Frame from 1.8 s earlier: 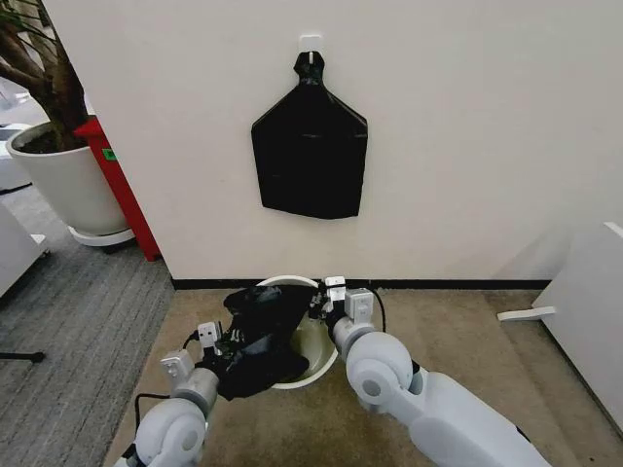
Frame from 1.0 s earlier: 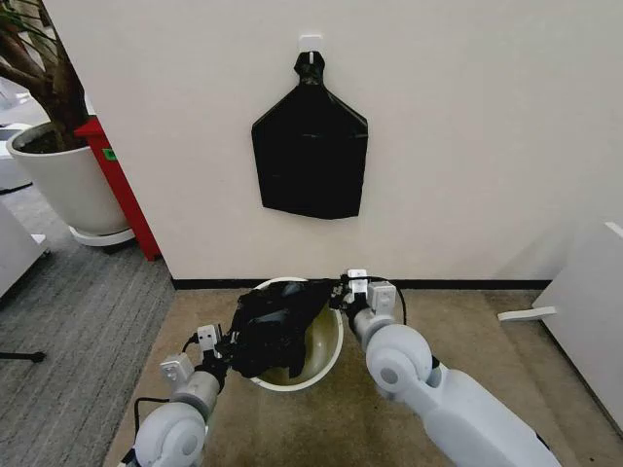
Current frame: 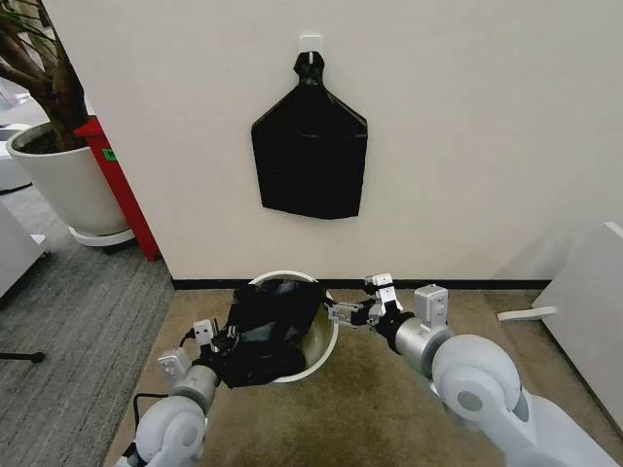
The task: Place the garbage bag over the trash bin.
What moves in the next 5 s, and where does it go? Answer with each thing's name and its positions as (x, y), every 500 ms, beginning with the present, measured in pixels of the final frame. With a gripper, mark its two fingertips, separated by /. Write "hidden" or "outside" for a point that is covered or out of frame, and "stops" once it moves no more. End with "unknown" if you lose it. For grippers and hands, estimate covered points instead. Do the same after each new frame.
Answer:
black garbage bag: (270, 331) (268, 332) (267, 332) (267, 334) (270, 339) (277, 342) (284, 337) (283, 328) (282, 330) (279, 333) (276, 333)
cream round trash bin: (285, 327) (286, 328) (287, 329) (288, 330) (292, 337) (301, 346) (307, 349) (300, 342) (299, 343) (298, 341) (295, 336)
robot's left gripper: (237, 316)/(239, 315) (238, 316)/(240, 315) (241, 318)/(242, 317) (243, 318)/(244, 318) (246, 322)/(247, 322) (256, 332)/(257, 332) (256, 333)/(257, 333) (250, 324)/(251, 324) (246, 327)/(248, 327) stops
robot's right gripper: (359, 287)/(324, 296) (340, 277)/(305, 299) (325, 259)/(292, 283) (320, 270)/(288, 294) (310, 264)/(278, 289) (313, 246)/(282, 267) (327, 237)/(297, 257) (346, 242)/(318, 261) (337, 240)/(305, 250) (349, 253)/(316, 253) (344, 266)/(312, 264)

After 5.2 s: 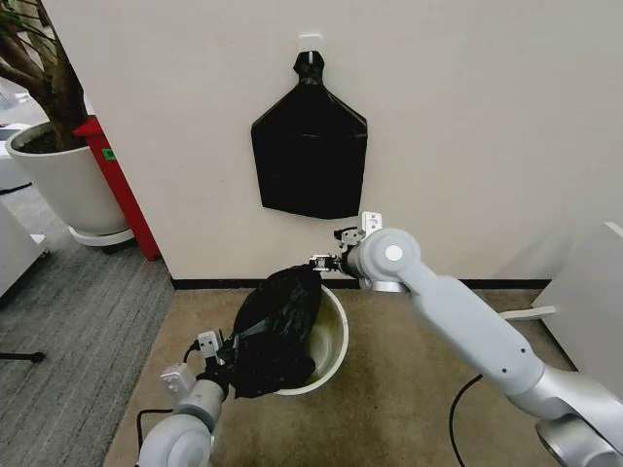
black garbage bag: (275, 333) (273, 326) (270, 318) (267, 311) (264, 307) (268, 306) (273, 302) (276, 298) stops
cream round trash bin: (293, 336) (289, 327) (283, 322) (276, 318) (272, 315) (273, 312) (273, 308) (271, 306) (273, 306) (275, 303) (275, 301)
robot's left gripper: (244, 324)/(245, 324) (241, 318)/(243, 318) (234, 309)/(235, 309) (231, 304)/(233, 304) (225, 302)/(226, 302) (225, 300)/(226, 300) (221, 296)/(222, 296) (220, 294)/(222, 293) (224, 301)/(225, 301) (226, 295)/(227, 295) (227, 295)/(228, 295)
robot's right gripper: (346, 265)/(312, 262) (337, 261)/(299, 260) (318, 268)/(281, 280) (320, 270)/(285, 284) (339, 267)/(305, 280) (361, 273)/(327, 285) (377, 280)/(343, 291) (377, 289)/(342, 300) (384, 242)/(346, 251) (321, 266)/(287, 256) (299, 295)/(264, 283)

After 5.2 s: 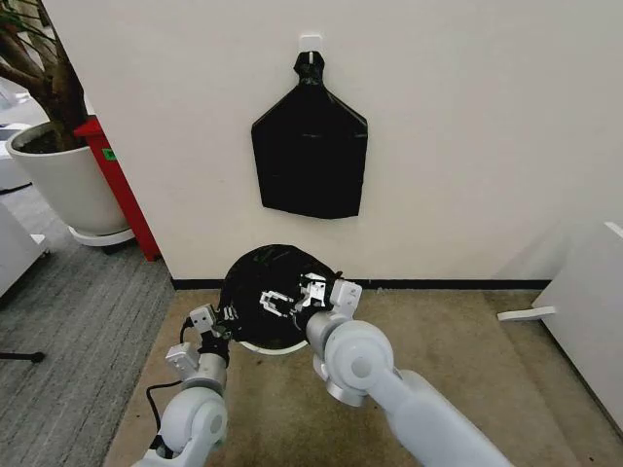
robot's right gripper: (298, 300)/(264, 289) (307, 304)/(279, 298) (297, 305)/(288, 304) (295, 304)/(295, 304) (299, 299)/(299, 299) (320, 316)/(320, 316) (319, 350)/(319, 350) (326, 262)/(312, 266) (318, 281)/(283, 292) (306, 272)/(271, 288) (328, 289)/(296, 308)

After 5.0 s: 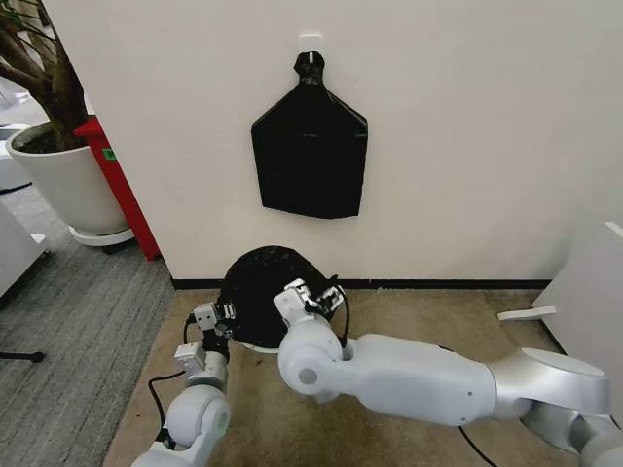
black garbage bag: (274, 298) (274, 294) (274, 291) (283, 300) (284, 302) (280, 301) (279, 300) (279, 301) (279, 303) (279, 310) (281, 323)
cream round trash bin: (274, 301) (273, 296) (273, 290) (281, 295) (281, 297) (277, 297) (277, 297) (278, 298) (278, 300) (278, 307) (281, 320)
robot's left gripper: (226, 291)/(227, 290) (224, 287)/(225, 287) (222, 285)/(223, 284) (232, 296)/(233, 295) (231, 298)/(232, 297) (228, 297)/(229, 296) (230, 298)/(231, 297) (230, 299)/(231, 298) (233, 301)/(234, 301) (231, 306)/(232, 305) (231, 308)/(232, 308)
robot's right gripper: (327, 288)/(295, 307) (345, 309)/(312, 326) (352, 327)/(318, 343) (375, 344)/(340, 354) (391, 350)/(354, 359) (365, 347)/(329, 359) (358, 337)/(321, 350) (357, 336)/(322, 346) (358, 338)/(326, 348) (366, 344)/(331, 353) (398, 284)/(361, 293)

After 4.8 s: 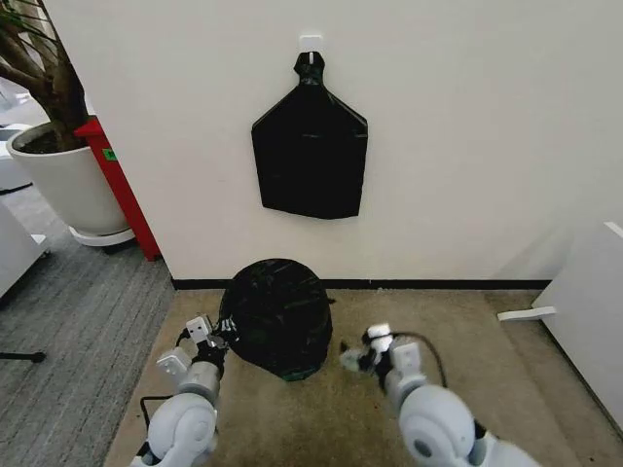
black garbage bag: (276, 318) (289, 332) (287, 343) (267, 326) (266, 320) (271, 324) (280, 332) (284, 335) (278, 327) (269, 309) (272, 295)
cream round trash bin: (276, 315) (290, 329) (288, 341) (268, 325) (268, 319) (273, 323) (282, 331) (286, 333) (278, 326) (270, 309) (273, 295)
robot's left gripper: (229, 310)/(230, 310) (248, 302)/(249, 302) (252, 299)/(253, 300) (232, 285)/(233, 285) (233, 282)/(234, 282) (239, 284)/(240, 285) (249, 288)/(250, 288) (250, 288)/(251, 289) (246, 287)/(247, 288) (232, 283)/(233, 283) (227, 278)/(229, 278)
robot's right gripper: (380, 333)/(344, 341) (373, 214)/(343, 236) (340, 236)/(323, 262) (340, 239)/(326, 267) (325, 251)/(312, 278) (316, 247)/(303, 274) (316, 250)/(304, 277) (322, 252)/(310, 278) (316, 246)/(303, 272) (325, 195)/(291, 214) (303, 262)/(286, 269)

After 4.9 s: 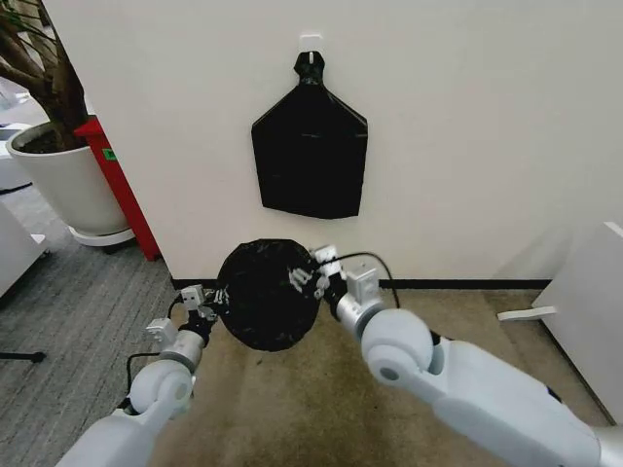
black garbage bag: (269, 294) (284, 299) (293, 302) (298, 304) (295, 307) (293, 307) (294, 306) (288, 304) (282, 306) (291, 301) (318, 330)
cream round trash bin: (270, 294) (284, 299) (293, 302) (298, 304) (295, 306) (293, 306) (294, 306) (288, 303) (282, 305) (291, 299) (318, 328)
robot's left gripper: (226, 278)/(227, 278) (241, 278)/(242, 278) (251, 278)/(252, 278) (252, 276)/(253, 276) (248, 278)/(250, 278) (248, 277)/(249, 277) (248, 276)/(249, 276) (242, 275)/(244, 275) (239, 280)/(240, 280) (247, 289)/(248, 288) (272, 322)/(273, 321)
robot's right gripper: (308, 249)/(287, 257) (286, 281)/(284, 282) (285, 293)/(285, 294) (291, 293)/(291, 293) (305, 279)/(305, 279) (295, 292)/(295, 292) (310, 292)/(310, 292) (296, 283)/(294, 284) (295, 287)/(272, 295) (338, 259)/(296, 267) (340, 267)/(297, 277)

